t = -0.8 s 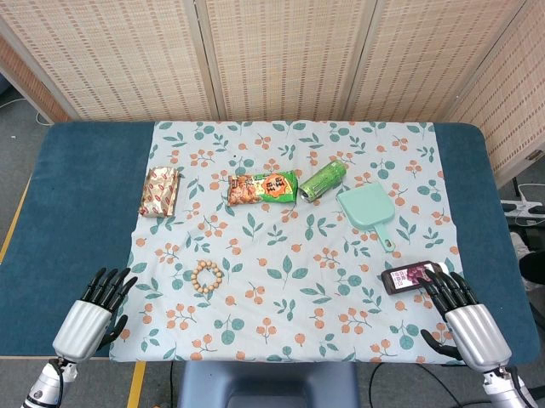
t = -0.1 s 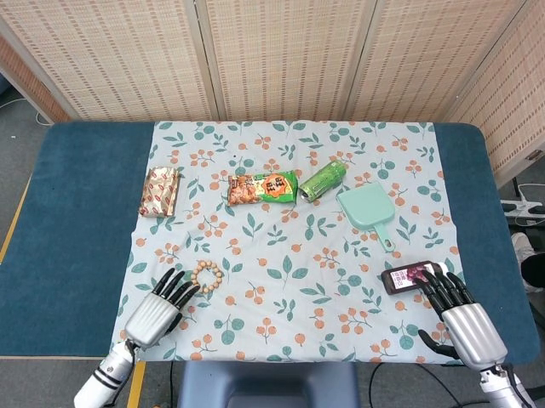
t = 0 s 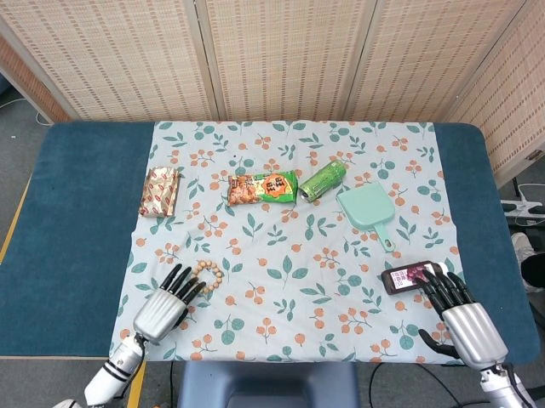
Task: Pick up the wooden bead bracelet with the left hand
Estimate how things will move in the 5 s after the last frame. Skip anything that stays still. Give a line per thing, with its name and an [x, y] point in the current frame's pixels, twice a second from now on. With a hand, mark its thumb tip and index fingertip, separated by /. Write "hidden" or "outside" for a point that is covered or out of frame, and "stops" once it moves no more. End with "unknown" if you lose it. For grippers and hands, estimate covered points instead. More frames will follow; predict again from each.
wooden bead bracelet: [206, 276] [206, 276] [205, 276] [200, 277] [196, 279] [194, 254] [166, 239] [213, 235] [186, 194] [176, 208] [177, 221]
left robot hand: [186, 311]/[204, 283] [195, 303]/[208, 283] [199, 296]/[207, 282] [203, 292]/[209, 281] [203, 287]/[209, 277] [197, 247]/[203, 233] [164, 237]/[164, 227] [203, 225]/[209, 234] [176, 189]/[194, 201] [167, 199]/[186, 210] [173, 214]/[187, 223]

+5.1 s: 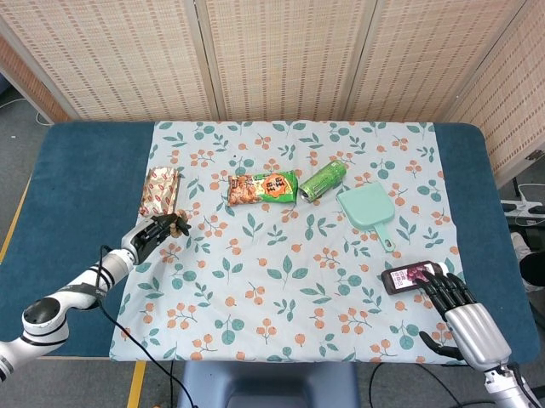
wooden bead bracelet: [178, 224] [179, 226] [181, 228] [189, 235] [194, 241] [201, 242] [201, 248] [201, 252] [202, 254] [200, 254] [192, 254]
left robot hand: [175, 217]/[188, 226] [175, 220]/[189, 229] [177, 222]/[193, 231] [185, 229]/[204, 240] [193, 236]/[216, 240] [197, 234]/[215, 239] [195, 236]/[215, 247] [196, 241]/[216, 253] [197, 246]/[218, 258] [195, 248]/[214, 260] [185, 248]/[199, 259]

